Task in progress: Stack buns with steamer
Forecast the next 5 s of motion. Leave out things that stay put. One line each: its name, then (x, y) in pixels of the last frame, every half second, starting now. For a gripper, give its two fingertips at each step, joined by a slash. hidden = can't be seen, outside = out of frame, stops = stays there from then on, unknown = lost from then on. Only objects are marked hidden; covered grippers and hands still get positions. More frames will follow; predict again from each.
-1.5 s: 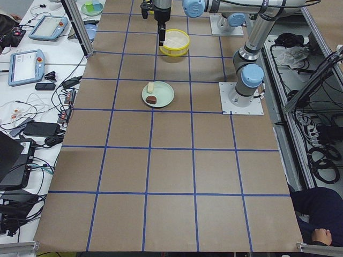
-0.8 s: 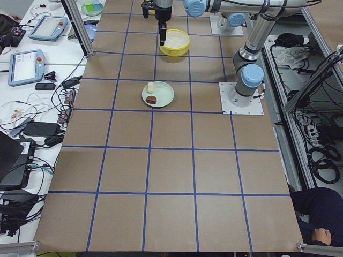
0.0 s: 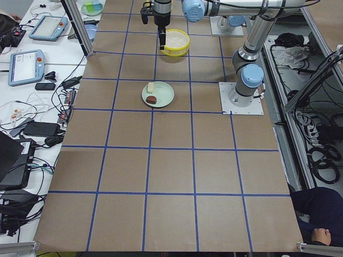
yellow steamer tier: (160, 5) (160, 5) (160, 5) (160, 5) (160, 5) (161, 5) (163, 5) (165, 4) (166, 2) (167, 3) (168, 5)
robot's left gripper: (162, 50)/(161, 39) (161, 55)/(160, 44) (153, 71)/(153, 60) (147, 83)/(147, 71) (148, 89)/(149, 77) (152, 91)/(153, 80) (156, 89)/(156, 83) (153, 84)/(153, 84) (152, 85)/(152, 82) (148, 87)/(148, 78) (149, 90)/(148, 80)

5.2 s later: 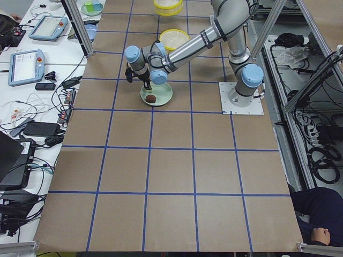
pale cream bun: (148, 89) (151, 80) (156, 68) (165, 53) (174, 38) (177, 36) (178, 38) (178, 39) hidden hidden hidden
yellow steamer tier: (168, 5) (168, 5) (168, 5) (168, 5) (168, 5) (169, 10) (170, 15) (171, 21) (172, 26) (174, 32) (174, 34)
robot's left gripper: (151, 90)/(149, 82) (152, 84)/(151, 82) (158, 61)/(158, 61) (169, 40)/(169, 39) (176, 33)/(176, 32) (178, 40)/(176, 32) (164, 48)/(161, 38) (151, 65)/(150, 55) (148, 84)/(149, 73) (150, 92)/(153, 81) (149, 98)/(154, 87)
robot's right gripper: outside outside outside outside outside outside (171, 3)/(171, 3) (173, 16)/(173, 15) (175, 21)/(175, 20) stops

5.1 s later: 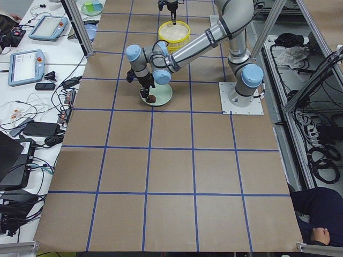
brown bun: (151, 99) (149, 96) (148, 94) (148, 87) (153, 55) (161, 37) (170, 29) (177, 25) (177, 29) stops
robot's left gripper: (149, 99)/(154, 88) (151, 102)/(155, 91) (154, 100)/(156, 95) (149, 90)/(149, 88) (153, 57)/(153, 56) (167, 30)/(166, 29) (179, 24)/(179, 23) (180, 25)/(180, 24) (177, 29)/(176, 18) (161, 34)/(162, 24) (150, 42)/(151, 32)
robot's right gripper: (176, 23)/(176, 22) (177, 24)/(177, 22) (173, 22)/(173, 15) outside outside outside stops

